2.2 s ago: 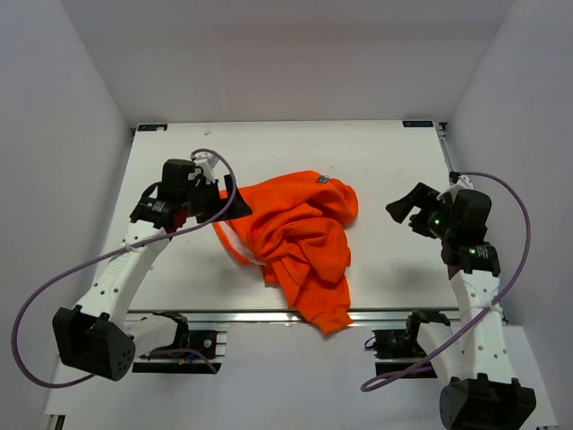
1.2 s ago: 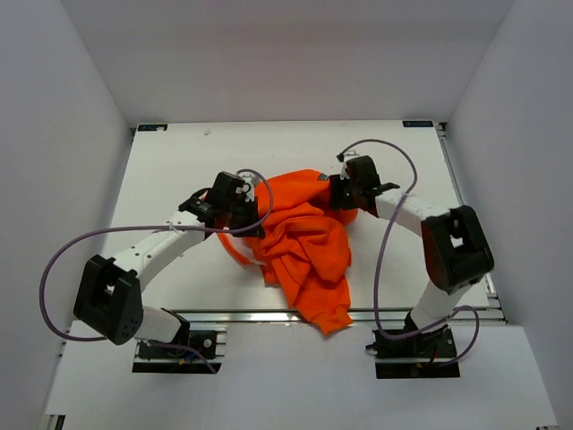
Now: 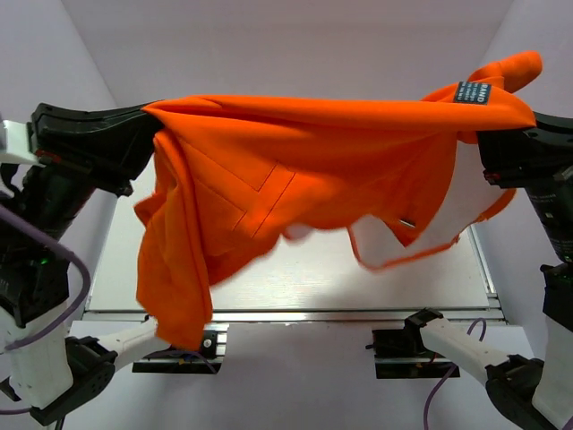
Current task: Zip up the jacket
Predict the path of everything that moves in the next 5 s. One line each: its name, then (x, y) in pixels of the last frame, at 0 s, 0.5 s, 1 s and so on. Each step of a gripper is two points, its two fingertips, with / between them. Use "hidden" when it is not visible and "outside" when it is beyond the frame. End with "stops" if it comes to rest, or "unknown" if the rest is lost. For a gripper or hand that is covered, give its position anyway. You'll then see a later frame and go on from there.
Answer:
orange jacket: (309, 184) (305, 206) (305, 213) (306, 213) (306, 213) (311, 206) (312, 194) (306, 189) (301, 191) (297, 198) (291, 209)
robot's left gripper: (168, 98)/(168, 98) (232, 119)/(239, 118) (223, 149)/(253, 140) (207, 195)/(236, 186) (223, 230)/(249, 222) (243, 220)/(265, 214) (253, 210)/(253, 210) (218, 161)/(218, 161) (212, 136)/(212, 136) (194, 126)/(194, 126) (175, 133)/(175, 133)
robot's right gripper: (475, 90)/(475, 90) (367, 111)/(367, 111) (345, 146)/(371, 147) (361, 195)/(387, 198) (349, 248)/(371, 256) (351, 216)/(351, 216) (357, 188)/(374, 191) (365, 237)/(390, 242) (374, 218)/(374, 218) (319, 261)/(319, 261) (318, 225)/(342, 216)

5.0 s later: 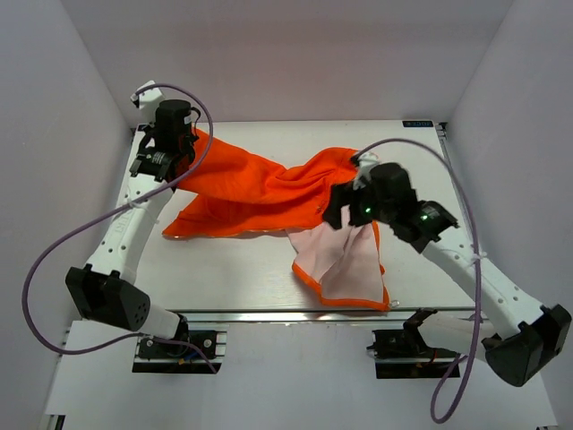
orange jacket: (291, 210) (289, 219) (288, 219) (286, 219) (285, 221) (283, 226) (282, 231) (279, 231) (282, 231) (282, 231) (277, 212)
robot's left gripper: (174, 133)/(174, 133) (213, 153)/(241, 147) (324, 152)/(348, 160) (328, 163)/(352, 172) (328, 165)/(328, 165) (207, 154)/(207, 154) (202, 204)/(202, 204) (213, 192)/(213, 192) (212, 182)/(212, 182) (211, 181)/(211, 181) (210, 159)/(211, 159)
robot's right gripper: (323, 216)/(348, 209) (377, 183)/(402, 191) (372, 219)/(394, 228) (362, 228)/(378, 235) (369, 233)/(369, 233) (390, 216)/(390, 216) (383, 220)/(388, 222) (329, 215)/(345, 202) (327, 212)/(343, 187) (315, 235)/(324, 210) (320, 189)/(320, 189)

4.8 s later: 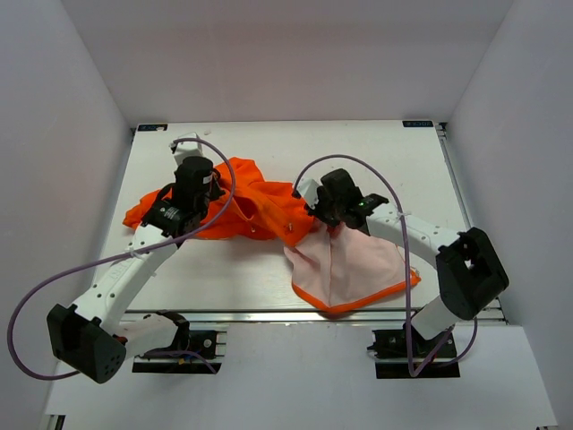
orange jacket: (282, 231) (271, 188) (278, 208) (295, 216) (301, 220) (301, 221) (302, 217) (310, 202) (313, 201) stops
robot's left gripper: (210, 179)/(211, 179) (205, 110)/(205, 110) (75, 74)/(75, 75) (242, 28)/(242, 28) (251, 133)/(276, 129) (221, 189)/(247, 181) (230, 234)/(254, 225) (231, 206)/(256, 197) (177, 253)/(200, 231) (163, 265)/(183, 240) (205, 269)/(226, 252)
robot's right gripper: (320, 215)/(321, 212) (352, 142)/(352, 142) (467, 139)/(467, 139) (380, 120)/(380, 120) (351, 165)/(377, 164) (325, 233)/(346, 233) (325, 229)/(346, 238) (375, 190)/(396, 202) (248, 237)/(272, 224) (217, 274)/(231, 267) (260, 223)/(260, 223)

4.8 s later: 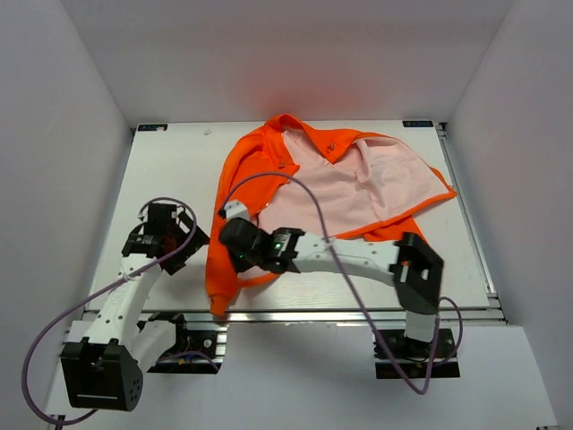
orange jacket: (313, 200) (315, 198) (314, 197) (306, 202) (304, 208) (304, 208) (304, 206) (294, 207) (288, 211) (287, 212) (287, 206)
robot's left gripper: (185, 263)/(207, 243) (215, 267)/(237, 253) (213, 261)/(238, 250) (170, 248)/(189, 228) (205, 198)/(229, 184) (251, 239)/(275, 230) (253, 239)/(276, 230) (241, 229)/(265, 219) (218, 240)/(243, 226) (249, 245)/(272, 235) (249, 253)/(271, 240)
robot's right gripper: (233, 259)/(233, 259) (340, 215)/(340, 215) (339, 231)/(339, 231) (303, 261)/(308, 261) (368, 202)/(391, 212) (415, 226)/(431, 247) (427, 219)/(427, 219) (341, 189)/(341, 189) (309, 287)/(326, 268) (312, 275)/(333, 265) (335, 254)/(357, 256)

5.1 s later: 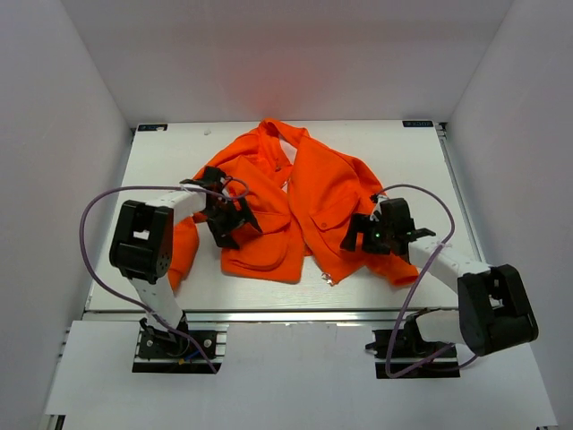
robot's left gripper: (238, 247)/(259, 232) (223, 237)/(246, 223) (231, 264)/(258, 259) (239, 275)/(267, 277) (236, 268)/(264, 271) (239, 270)/(266, 276) (245, 283)/(269, 287) (252, 283)/(272, 287) (274, 285)/(274, 285) (291, 242)/(291, 242) (296, 242)/(296, 242)
robot's right gripper: (341, 246)/(363, 248) (312, 257)/(332, 244) (328, 275)/(345, 267) (328, 277)/(342, 268) (323, 275)/(337, 266) (324, 267)/(324, 267) (324, 270)/(324, 270) (325, 272)/(325, 272) (323, 276)/(323, 276) (315, 262)/(315, 262) (313, 243)/(313, 243)

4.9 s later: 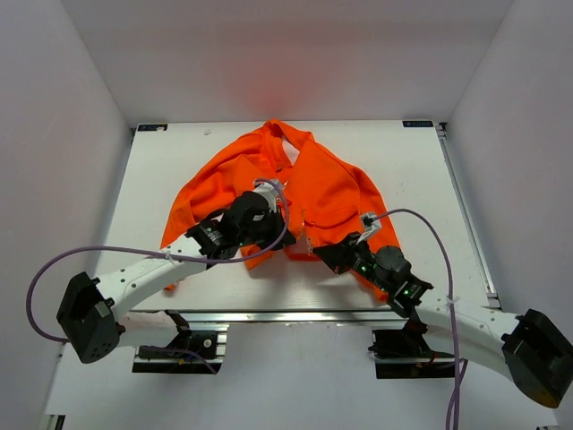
robot's left gripper: (295, 240)/(295, 240) (272, 283)/(289, 286) (269, 272)/(296, 278) (277, 272)/(303, 276) (279, 275)/(304, 277) (282, 275)/(308, 275) (304, 272)/(304, 272) (297, 257)/(297, 257) (300, 238)/(300, 238) (301, 235)/(301, 235) (300, 230)/(300, 230)
robot's right gripper: (315, 248)/(315, 248) (332, 247)/(332, 247) (337, 255)/(337, 255) (338, 256)/(338, 256) (341, 261)/(341, 261) (342, 261)/(342, 261) (343, 262)/(343, 262) (334, 261)/(334, 261) (319, 255)/(319, 255) (320, 239)/(320, 239) (320, 235)/(320, 235)

